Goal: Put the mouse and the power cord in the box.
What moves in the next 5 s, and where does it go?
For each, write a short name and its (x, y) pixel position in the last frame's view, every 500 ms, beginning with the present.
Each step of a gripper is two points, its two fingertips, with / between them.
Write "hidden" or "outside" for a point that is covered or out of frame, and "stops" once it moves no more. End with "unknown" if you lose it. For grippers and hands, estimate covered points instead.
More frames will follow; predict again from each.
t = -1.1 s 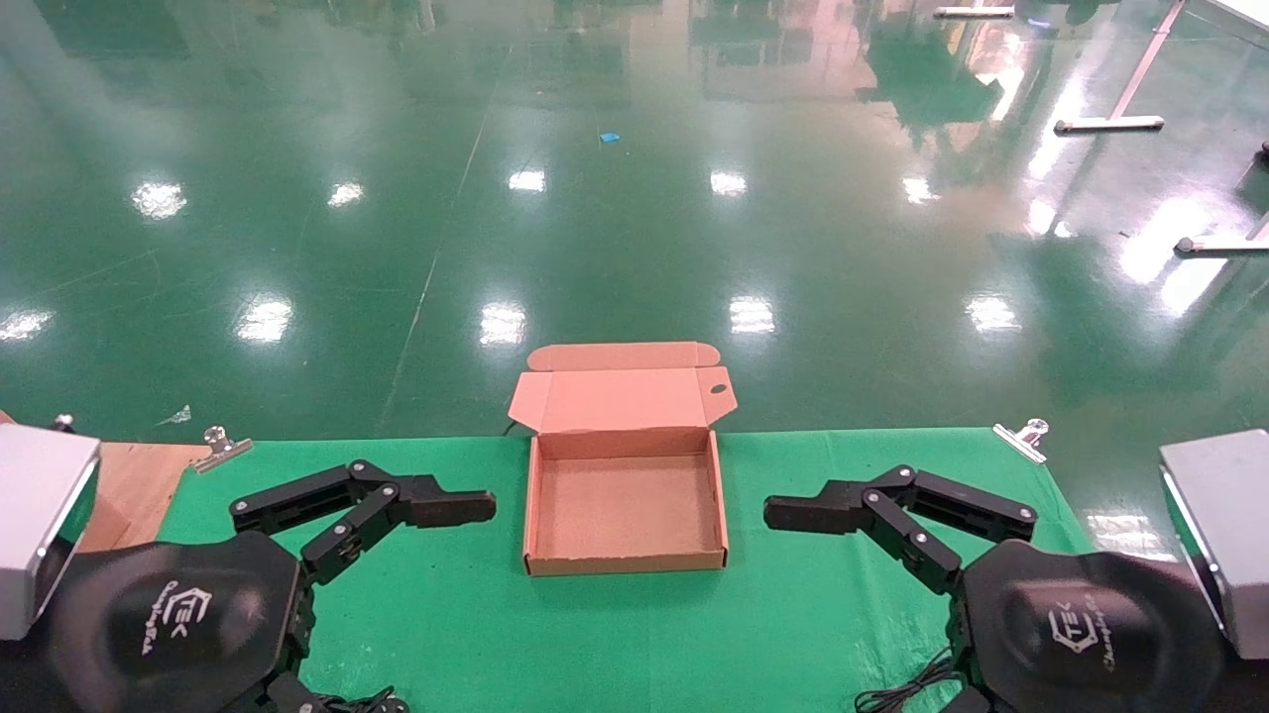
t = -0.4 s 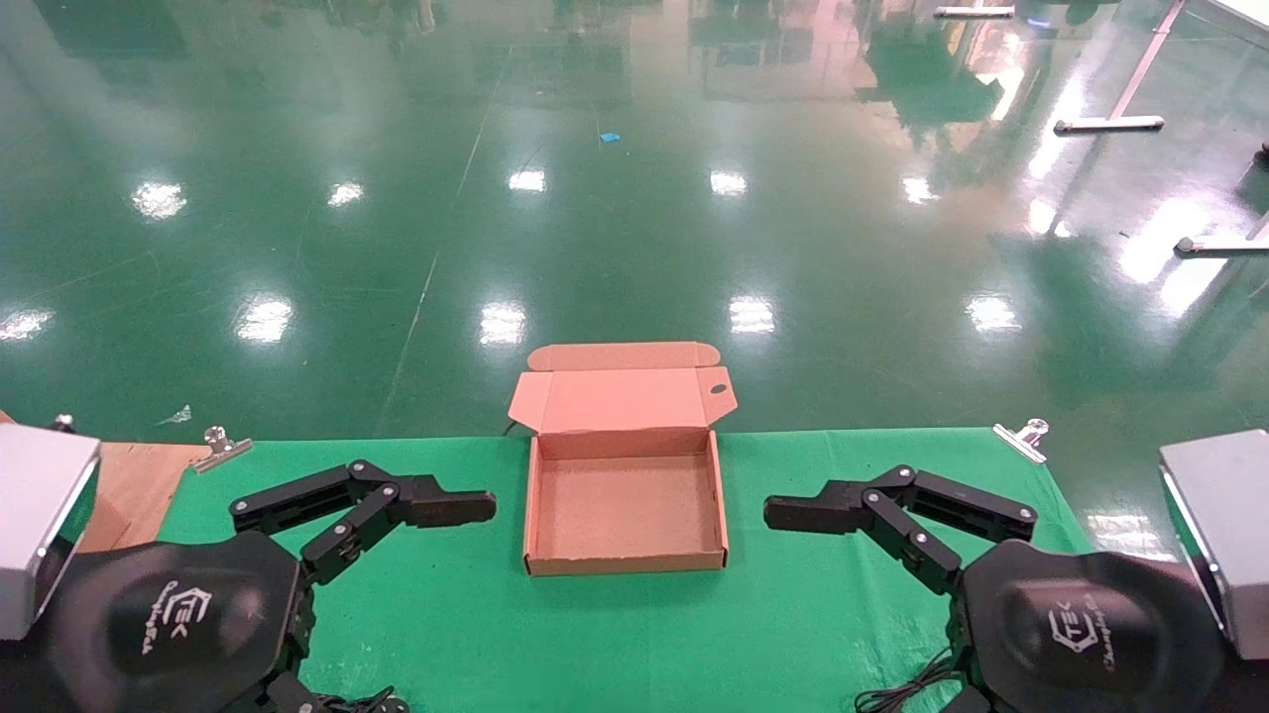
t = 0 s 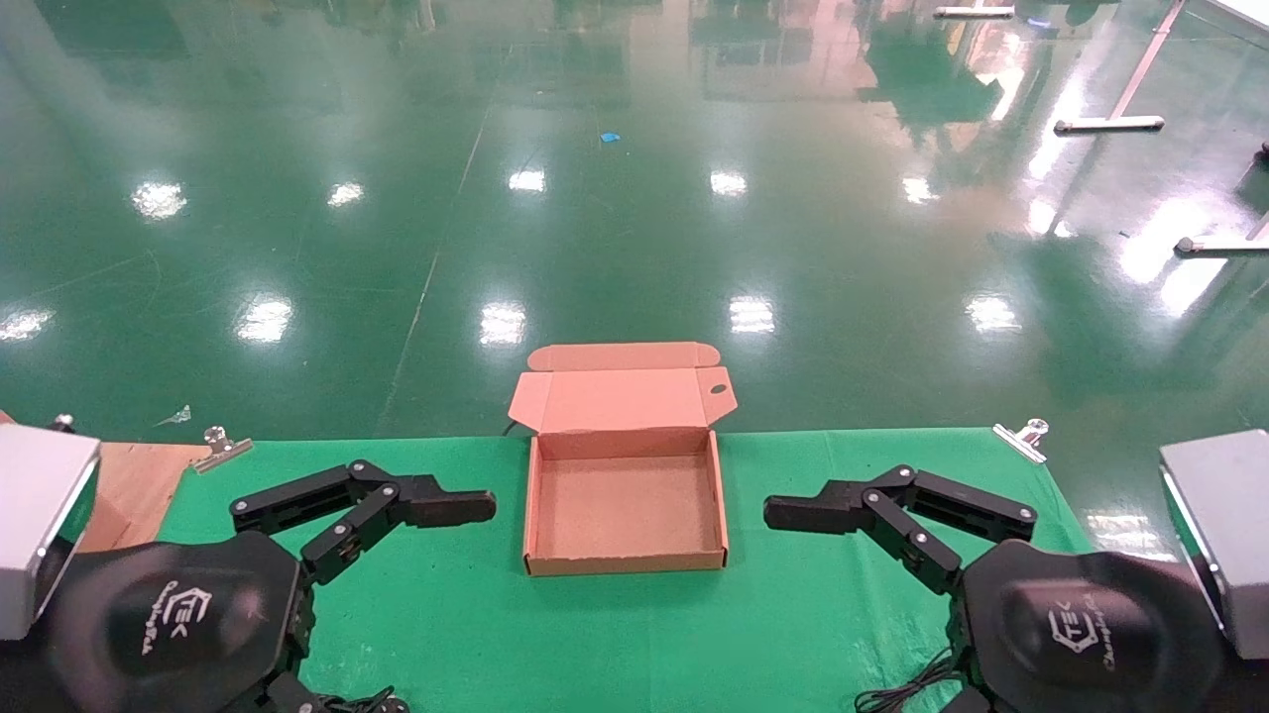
black bundled power cord: (329, 709) (329, 709) (329, 709) (329, 709) (329, 709) (329, 709) (331, 708) (339, 703) (362, 676) (438, 519) (517, 338)
black wired mouse: (1047, 689) (1047, 689) (1047, 689) (1047, 689) (1047, 689) (1047, 689) (1047, 689) (1043, 690) (993, 657) (808, 482) (773, 390)
robot's left gripper: (482, 710)/(486, 529) outside/(483, 624) outside/(392, 662) outside/(340, 655) outside/(330, 644) outside/(331, 654) outside/(330, 667) outside/(332, 695) (349, 704)/(355, 681) (437, 526)/(442, 505) (504, 373)/(507, 353)
robot's right gripper: outside/(787, 572) outside/(786, 619) outside/(859, 638) outside/(885, 636) outside/(887, 647) outside/(891, 659) outside/(891, 659) (916, 707)/(900, 677) (900, 669)/(896, 661) (829, 471)/(827, 465) (748, 356)/(747, 349)

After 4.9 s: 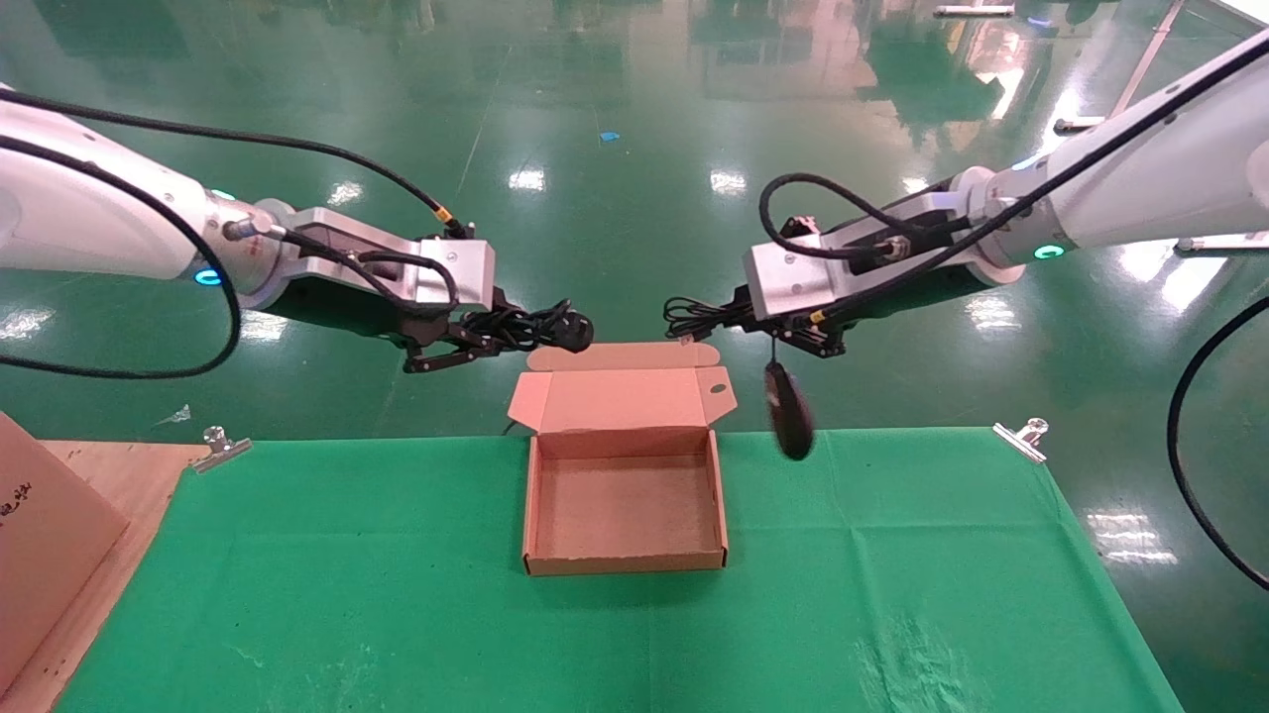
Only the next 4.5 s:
black bundled power cord: (508, 329) (555, 376) (601, 489) (605, 489) (606, 510) stops
black wired mouse: (779, 398) (749, 358) (742, 420) (781, 463) (693, 438) (634, 446) (625, 480) (601, 475) stops
robot's left gripper: (496, 380)/(499, 360) (551, 403)/(553, 384) (595, 478)/(597, 461) (605, 492)/(607, 472) (575, 464)/(574, 428) (487, 471)/(477, 412) (481, 478)/(468, 408) (491, 479)/(477, 409) (531, 478)/(505, 404) (546, 479)/(514, 397)
robot's right gripper: (757, 366)/(755, 360) (745, 346)/(743, 340) (757, 390)/(755, 384) (756, 399)/(755, 393) (691, 368)/(689, 362) (618, 398)/(616, 392) (613, 443)/(612, 437) (612, 455)/(609, 436) (607, 501)/(612, 447) (630, 538)/(651, 449)

